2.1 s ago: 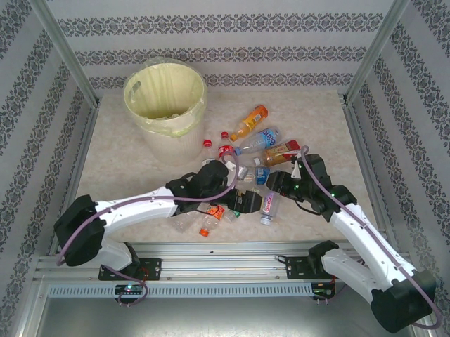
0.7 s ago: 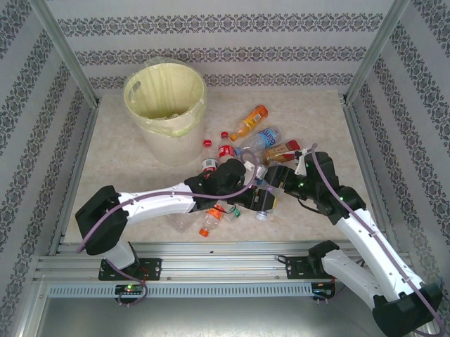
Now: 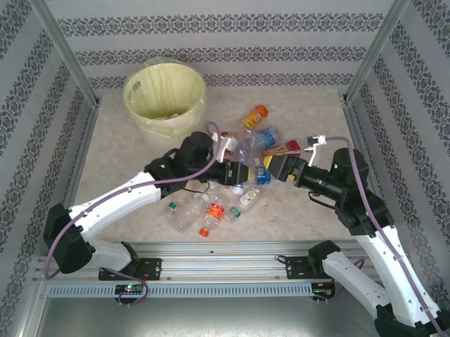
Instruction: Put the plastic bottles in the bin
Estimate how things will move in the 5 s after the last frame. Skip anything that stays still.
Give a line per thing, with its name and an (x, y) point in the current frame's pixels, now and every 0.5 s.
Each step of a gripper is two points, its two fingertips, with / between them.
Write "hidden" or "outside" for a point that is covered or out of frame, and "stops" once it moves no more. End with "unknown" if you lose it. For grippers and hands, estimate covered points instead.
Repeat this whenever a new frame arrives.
clear bottle with purple label: (244, 161) (204, 113) (182, 94) (170, 95) hidden hidden hidden hidden hidden hidden hidden
robot's left gripper: (242, 172)/(251, 174) (201, 121)/(212, 123) (167, 92)/(180, 93) (158, 95)/(172, 96) (159, 104)/(180, 104) (151, 94)/(179, 95) (146, 129)/(172, 134) (174, 181)/(197, 190) (177, 206)/(200, 216) (175, 216)/(196, 224) (175, 221)/(195, 228)
robot's right gripper: (265, 160)/(278, 164) (272, 152)/(283, 151) (273, 150)/(285, 148) (274, 150)/(286, 147) (274, 151)/(287, 148) (270, 157)/(284, 157) (266, 166)/(280, 166) (262, 172)/(275, 173) (260, 175)/(274, 176) stops

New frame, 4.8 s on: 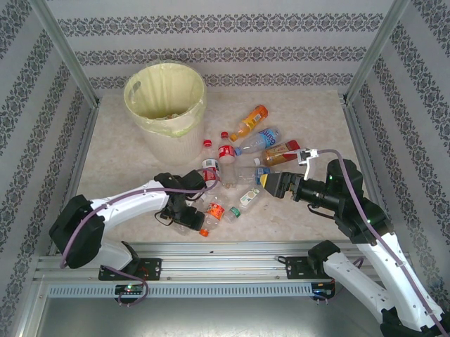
clear unlabeled bottle with white cap: (191, 214) (192, 215) (193, 208) (202, 168) (206, 137) hidden hidden hidden hidden hidden hidden
robot's left gripper: (175, 219)/(196, 227) (176, 222)/(195, 228) (180, 218)/(195, 223) (196, 191)/(210, 195) (195, 141)/(208, 142) (166, 95)/(181, 94) (160, 100)/(176, 100) (157, 105)/(179, 105) (150, 96)/(178, 96) (149, 122)/(178, 126) (174, 178)/(200, 186)
robot's right gripper: (261, 178)/(275, 179) (261, 178)/(275, 179) (261, 178)/(275, 179) (261, 174)/(273, 175) (285, 151)/(295, 146) (285, 146)/(297, 140) (286, 149)/(299, 143) (286, 151)/(299, 145) (281, 154)/(293, 149) (272, 164)/(285, 161) (261, 187)/(275, 188)

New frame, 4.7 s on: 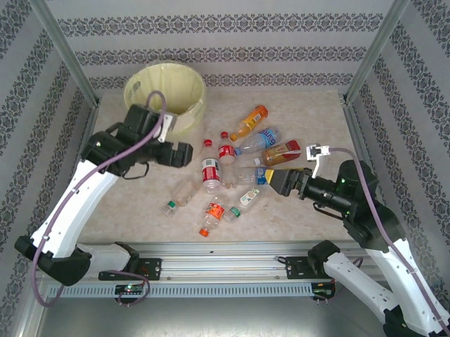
clear bottle with orange label and cap: (213, 216) (213, 216) (213, 216) (213, 216) (210, 214) (214, 205) (217, 166) (197, 128) (172, 89) (169, 91) hidden
robot's left gripper: (159, 146)/(187, 153) (185, 192)/(210, 200) (196, 210)/(217, 216) (201, 217)/(219, 222) (202, 219)/(216, 223) (207, 210)/(219, 214) (211, 176)/(223, 180) (184, 127)/(198, 128) (165, 102)/(179, 100) (162, 100)/(175, 96) (160, 109)/(180, 103)
robot's right gripper: (266, 172)/(280, 171) (257, 198)/(272, 200) (252, 208)/(268, 209) (250, 207)/(267, 209) (250, 206)/(268, 208) (250, 204)/(268, 203) (254, 178)/(272, 170) (257, 167)/(276, 157) (263, 161)/(284, 153) (264, 160)/(286, 153) (263, 163)/(286, 156)

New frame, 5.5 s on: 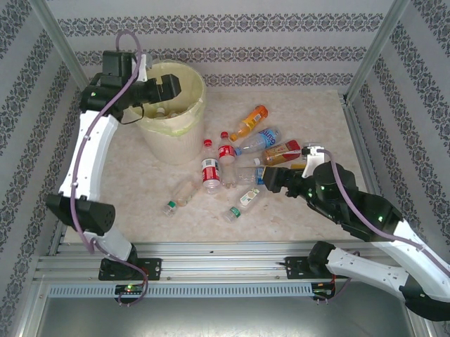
clear bottle with white label and green neck band: (243, 204) (243, 204) (243, 204) (243, 204) (243, 204) (244, 204) (245, 203) (248, 202) (249, 200) (247, 201) (242, 194)
robot's left gripper: (153, 93)/(177, 87) (175, 126)/(195, 131) (200, 169)/(218, 180) (207, 190)/(226, 200) (208, 196)/(228, 205) (209, 196)/(229, 203) (209, 199)/(229, 205) (217, 204)/(235, 208) (233, 200)/(249, 202) (242, 199)/(251, 200) (241, 196)/(249, 197)
robot's right gripper: (265, 168)/(290, 167) (265, 170)/(287, 179) (264, 177)/(283, 189) (255, 189)/(275, 201) (247, 190)/(266, 202) (243, 191)/(261, 201) (244, 190)/(258, 198) (248, 185)/(261, 191) (247, 182)/(259, 188) (245, 183)/(257, 189) (246, 180)/(264, 188)

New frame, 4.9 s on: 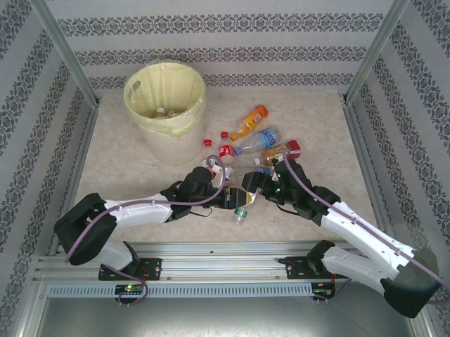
clear bottle with white label and green neck band: (246, 200) (228, 172) (208, 144) (186, 115) (164, 86) (167, 103) (170, 117) hidden hidden hidden (171, 119)
robot's left gripper: (242, 198)/(250, 198) (229, 178)/(238, 180) (193, 134)/(205, 135) (163, 97)/(178, 97) (155, 87)/(169, 84) (161, 101)/(176, 98) (157, 99)/(181, 95) (151, 81)/(176, 79) (150, 127)/(175, 130) (158, 176)/(183, 178) (168, 188)/(192, 192)
robot's right gripper: (244, 181)/(262, 189) (258, 170)/(276, 172) (274, 150)/(292, 144) (277, 144)/(297, 136) (276, 147)/(296, 140) (276, 152)/(297, 145) (274, 155)/(294, 149) (267, 162)/(285, 155) (258, 175)/(273, 167) (252, 186)/(269, 180) (252, 188)/(270, 183)

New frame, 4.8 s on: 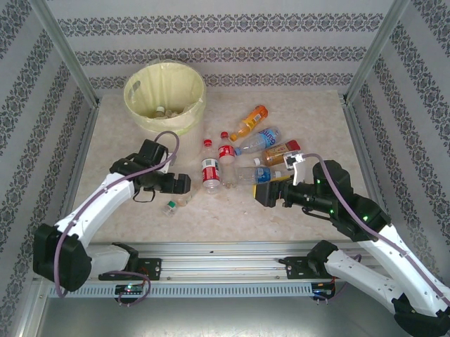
clear square bottle with green neck band: (181, 197) (181, 197) (181, 197) (182, 197) (184, 197) (188, 179) (181, 139) (174, 98) (170, 88) (168, 98) (172, 106)
robot's left gripper: (163, 185)/(187, 187) (171, 184)/(194, 192) (173, 188)/(192, 195) (177, 193)/(194, 198) (181, 195)/(194, 198) (186, 176)/(199, 179) (195, 134)/(208, 137) (175, 94)/(189, 92) (156, 76)/(169, 70) (158, 93)/(173, 86) (152, 94)/(175, 87)
robot's right gripper: (252, 188)/(270, 183) (252, 188)/(270, 184) (253, 189)/(270, 184) (252, 188)/(270, 184) (252, 188)/(270, 184) (254, 184)/(270, 180) (265, 162)/(281, 157) (264, 146)/(283, 140) (253, 146)/(274, 138) (258, 150)/(281, 143) (262, 162)/(286, 160)

